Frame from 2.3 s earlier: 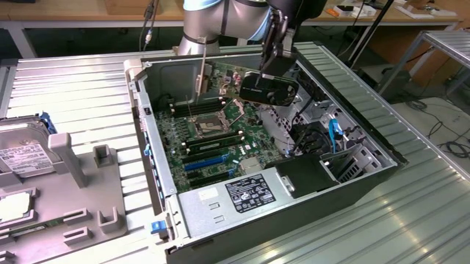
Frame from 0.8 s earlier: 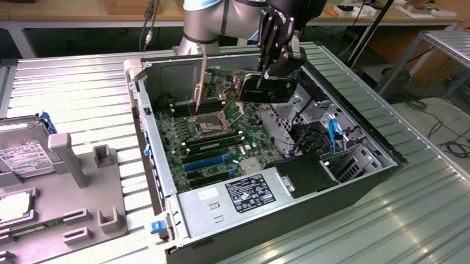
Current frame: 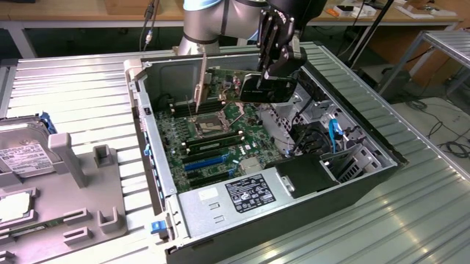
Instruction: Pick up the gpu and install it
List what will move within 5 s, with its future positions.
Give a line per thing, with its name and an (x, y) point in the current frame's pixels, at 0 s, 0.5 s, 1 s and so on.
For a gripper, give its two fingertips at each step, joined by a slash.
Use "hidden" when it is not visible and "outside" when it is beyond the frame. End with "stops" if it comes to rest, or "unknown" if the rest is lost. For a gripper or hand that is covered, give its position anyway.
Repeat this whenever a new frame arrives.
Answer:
graphics card with black cooler: (246, 85) (246, 85) (246, 85) (246, 85) (245, 85) (245, 86) (245, 87) (245, 87) (245, 89) (245, 90) (245, 94)

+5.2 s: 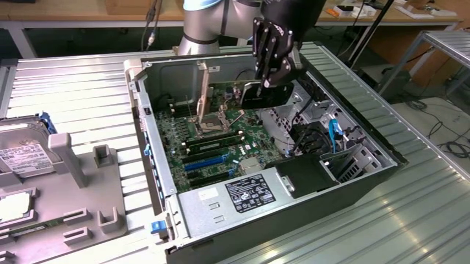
graphics card with black cooler: (245, 96) (242, 99) (239, 101) (238, 102) (236, 101) (234, 102) (232, 104) (230, 105) (228, 108) (225, 110) (222, 112)
gripper: (258, 85)/(262, 92) (256, 88)/(259, 95) (253, 91)/(256, 98) (251, 92)/(254, 98) (249, 90)/(252, 97) (247, 91)/(251, 98) (246, 93)/(249, 100) (244, 95)/(247, 102) (242, 97)/(245, 104) (239, 100)/(242, 106) (237, 101)/(239, 108)

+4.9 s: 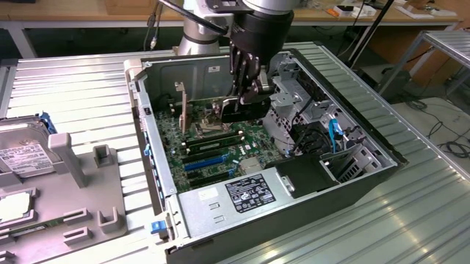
graphics card with black cooler: (222, 111) (221, 114) (219, 116) (217, 119) (217, 121) (217, 123) (217, 126) (216, 128) (215, 131) stops
gripper: (237, 101)/(240, 108) (235, 103)/(238, 110) (233, 105)/(236, 112) (231, 107)/(234, 114) (231, 109)/(233, 116) (230, 112)/(232, 119) (229, 115)/(231, 121) (228, 117)/(231, 124) (227, 120)/(230, 126) stops

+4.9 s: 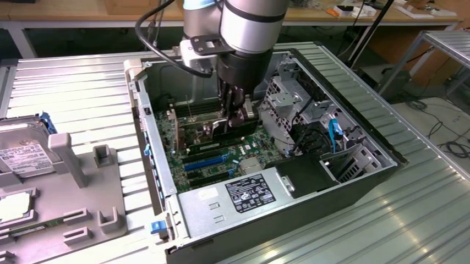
graphics card with black cooler: (214, 133) (213, 136) (212, 139) (210, 142) (208, 144) (206, 146) (204, 148) stops
gripper: (226, 121)/(229, 128) (225, 123)/(228, 130) (224, 126)/(227, 133) (223, 130)/(226, 137) (217, 135)/(220, 142) (215, 137)/(217, 143) (212, 139)/(214, 145) stops

